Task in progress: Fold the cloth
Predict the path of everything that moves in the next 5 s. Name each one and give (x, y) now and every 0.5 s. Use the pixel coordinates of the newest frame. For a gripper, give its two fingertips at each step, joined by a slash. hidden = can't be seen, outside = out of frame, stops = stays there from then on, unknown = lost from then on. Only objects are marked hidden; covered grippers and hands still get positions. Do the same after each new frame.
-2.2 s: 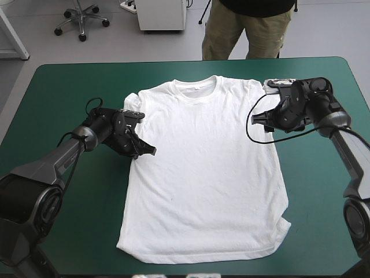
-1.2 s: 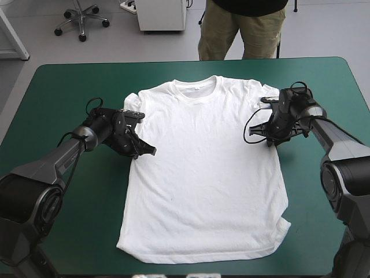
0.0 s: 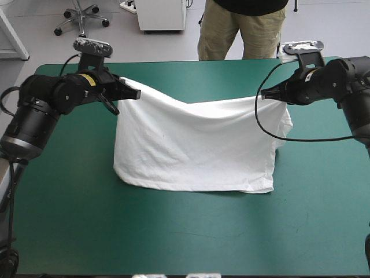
white T-shirt: (197, 141) (198, 110) (196, 92) (207, 71) (208, 115) (202, 158) (201, 162) stops
left gripper: (121, 84)/(120, 87) (114, 48)/(113, 51) (114, 26)/(113, 29) (131, 29)/(130, 31) (133, 122)/(132, 125) (122, 199)/(120, 202) (129, 194)/(121, 213) (113, 160)/(106, 182) (111, 158)/(104, 181) stops
right gripper: (285, 101)/(288, 103) (291, 78)/(293, 80) (289, 41)/(291, 42) (281, 37)/(283, 38) (273, 129)/(276, 130) (273, 190)/(276, 192) (266, 196)/(278, 199) (281, 147)/(286, 168) (284, 146)/(303, 153) (279, 134)/(297, 139) (279, 132)/(291, 136)

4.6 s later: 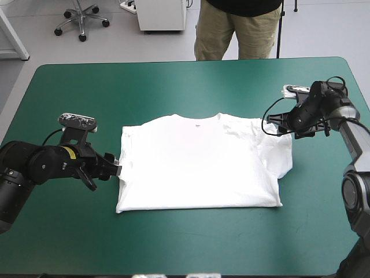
left gripper: (112, 156)/(105, 178) (112, 156)/(105, 178) (112, 155)/(105, 178) (112, 155)/(105, 178) (112, 156)/(105, 178) (114, 166)/(109, 186) (119, 183)/(114, 199) (124, 200)/(119, 211) (123, 207)/(121, 212) stops
right gripper: (279, 133)/(297, 138) (279, 132)/(291, 136) (279, 132)/(285, 134) (260, 139)/(263, 139) (228, 150)/(231, 151) (230, 154)/(235, 156) (253, 154)/(260, 157) (276, 154)/(285, 158) (272, 180)/(286, 183) (264, 201)/(277, 205) (264, 207)/(272, 211)

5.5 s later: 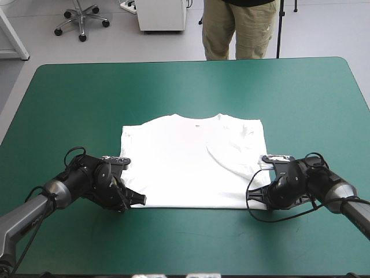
white T-shirt: (195, 163) (194, 145) (191, 135) (191, 135) (191, 135) (191, 135) (191, 135) (191, 135) (191, 135) (190, 135) (187, 132)
left gripper: (123, 209)/(121, 211) (125, 160)/(124, 163) (128, 119)/(127, 122) (133, 124)/(131, 126) (142, 113)/(137, 124) (166, 120)/(164, 124) (191, 143)/(190, 145) stops
right gripper: (267, 207)/(270, 209) (264, 165)/(267, 166) (259, 126)/(262, 128) (252, 122)/(255, 123) (250, 125)/(265, 126) (254, 117)/(272, 119) (255, 117)/(274, 118) (254, 124)/(275, 127) (248, 138)/(266, 141) (244, 140)/(255, 141) (239, 127)/(243, 128)

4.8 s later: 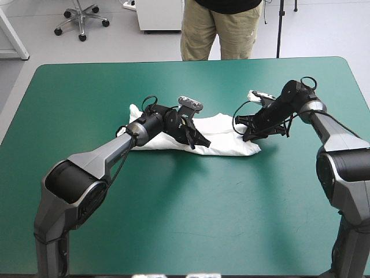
white T-shirt: (189, 135) (184, 128) (181, 128) (176, 129) (164, 128) (162, 129) (160, 131) (159, 131) (161, 132) (174, 133) (226, 135)
left gripper: (193, 142)/(191, 145) (193, 142)/(191, 145) (176, 134)/(174, 136) (150, 136)/(147, 141) (105, 164)/(100, 181) (99, 169)/(93, 187) (93, 174)/(87, 192) stops
right gripper: (244, 140)/(249, 140) (233, 112)/(236, 113) (225, 113)/(228, 114) (210, 114)/(213, 116) (179, 114)/(182, 115) (179, 116)/(186, 118) (180, 118)/(189, 122) (182, 130)/(194, 131) (188, 139)/(197, 138) (204, 139)/(207, 139) (258, 140)/(260, 140)

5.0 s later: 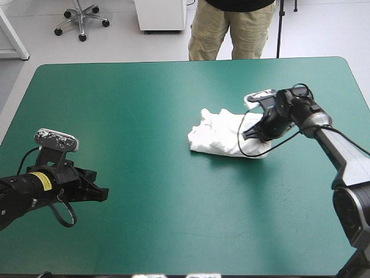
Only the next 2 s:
white T-shirt: (230, 135) (299, 145) (312, 147) stops
right gripper: (261, 140)/(264, 140) (331, 161)/(334, 161) (342, 165)/(345, 165) (338, 161)/(355, 168) (327, 148)/(329, 167)

